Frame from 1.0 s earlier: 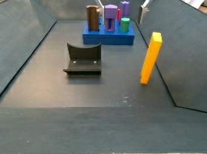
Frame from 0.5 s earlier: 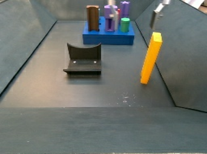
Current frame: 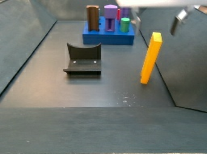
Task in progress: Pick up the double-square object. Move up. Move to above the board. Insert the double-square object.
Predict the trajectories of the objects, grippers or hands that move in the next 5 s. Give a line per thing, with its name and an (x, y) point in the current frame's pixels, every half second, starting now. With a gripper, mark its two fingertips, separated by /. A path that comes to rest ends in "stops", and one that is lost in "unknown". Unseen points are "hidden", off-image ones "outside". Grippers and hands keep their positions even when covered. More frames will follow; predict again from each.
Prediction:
yellow double-square object: (151, 58) (151, 58) (150, 58) (151, 55) (153, 51) (154, 47) (157, 32) (156, 19) (138, 8) (126, 1) hidden
gripper: (138, 34)/(169, 33) (140, 49)/(171, 51) (136, 51)/(165, 53) (144, 50)/(157, 51) (146, 48)/(158, 49) (147, 41)/(161, 42) (150, 24)/(164, 25) (148, 6)/(163, 6) outside outside outside

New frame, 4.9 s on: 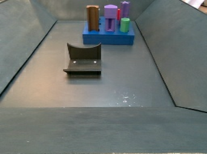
yellow double-square object: hidden hidden hidden hidden (97, 1) (98, 2) (96, 4) (94, 4) (94, 5) (94, 6) (95, 8)
gripper: outside outside outside outside outside outside outside outside outside outside/(93, 2) outside/(95, 1)

